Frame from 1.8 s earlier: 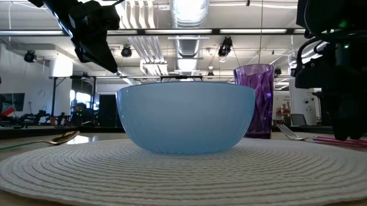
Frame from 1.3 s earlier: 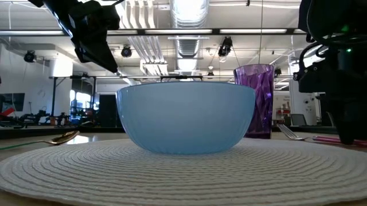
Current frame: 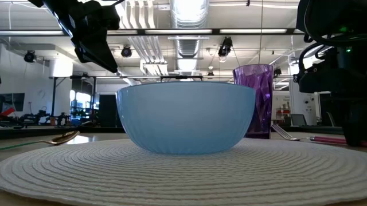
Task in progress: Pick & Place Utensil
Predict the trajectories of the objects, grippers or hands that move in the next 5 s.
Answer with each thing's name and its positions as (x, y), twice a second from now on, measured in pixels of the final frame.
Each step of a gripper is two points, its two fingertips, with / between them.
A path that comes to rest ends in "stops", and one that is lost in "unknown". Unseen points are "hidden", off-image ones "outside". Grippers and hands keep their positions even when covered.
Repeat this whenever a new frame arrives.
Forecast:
red-handled fork: (323, 138) (325, 138) (327, 137) (325, 136) (325, 135) (328, 137) (330, 138) stops
robot's right gripper: (359, 147)/(364, 146) (362, 146)/outside (362, 145)/outside (363, 144)/(366, 143) (360, 135)/(361, 135) (363, 136)/(363, 136) outside outside (340, 131)/(351, 130) (316, 134)/(330, 134) (315, 142)/(326, 142)

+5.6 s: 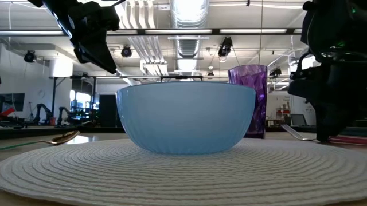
red-handled fork: (332, 138) (334, 138) (336, 138) (338, 139) (345, 139) (348, 140) (350, 141) stops
robot's right gripper: (325, 144)/(329, 144) (329, 143)/(331, 143) (329, 138)/(329, 138) (330, 138)/(331, 138) (352, 140)/(353, 140) (358, 123)/(358, 123) (331, 71)/(331, 71) (337, 80)/(338, 82) (318, 70)/(319, 79) (323, 68)/(318, 79) (326, 85)/(318, 95)

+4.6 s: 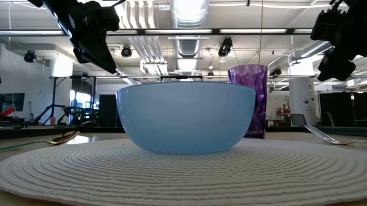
robot's right gripper: (327, 68)/(321, 80) (325, 90)/(317, 100) (321, 105)/(314, 112) (322, 123)/(315, 127) (319, 129)/(312, 132) (319, 136)/(310, 139) (323, 135)/(315, 139) (320, 134)/(315, 139) (319, 136)/(317, 138) (318, 139)/(318, 140) (318, 140)/(318, 140)

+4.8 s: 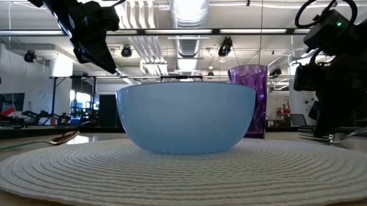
red-handled fork: (350, 134) (350, 135) (350, 135) (347, 117) (344, 95) (339, 71) (324, 42) (313, 18) hidden (255, 1) (225, 3)
robot's left gripper: (114, 70)/(115, 68) (114, 70)/(115, 68) (114, 70)/(115, 68) (114, 70)/(115, 68) (114, 70)/(115, 67) (112, 69)/(112, 66) (112, 67)/(111, 63) (121, 62)/(120, 48) (149, 25)/(146, 4) (167, 22)/(163, 0) (173, 14)/outside
robot's right gripper: (318, 140)/(318, 140) (317, 139)/(317, 139) (316, 133)/(316, 134) (317, 130)/(317, 130) (306, 109)/(306, 109) (294, 71)/(293, 72) (279, 39)/(279, 40) (254, 9)/(254, 9) outside outside outside

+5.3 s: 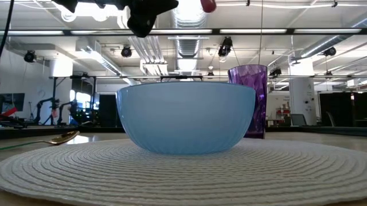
red-handled fork: (208, 2) (178, 1) hidden (172, 1) (170, 1) (164, 3) (155, 10) (137, 10) hidden (106, 5) (104, 15)
robot's left gripper: (176, 3)/outside outside outside outside outside outside (159, 13)/(159, 11) (134, 29)/(133, 27) outside outside (78, 13)/(79, 10)

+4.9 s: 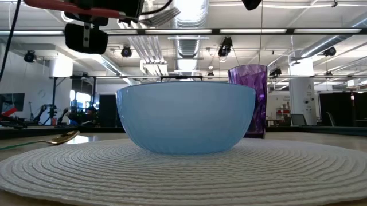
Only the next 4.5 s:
red-handled fork: (102, 13) (112, 23) (130, 38) (131, 61) (129, 65) (135, 65) (135, 72) (141, 82) (144, 94) (144, 96)
robot's left gripper: (86, 14)/(86, 11) (67, 2)/outside (101, 18)/(104, 14) (110, 43)/(115, 40) (111, 57)/(116, 53) (120, 55)/(125, 52) (122, 62)/(131, 56) (119, 64)/(134, 53) (111, 56)/(130, 42) (120, 18)/(135, 2)
robot's right gripper: outside outside outside outside/(243, 0) outside/(244, 1) outside/(243, 0) outside/(245, 0) outside outside outside

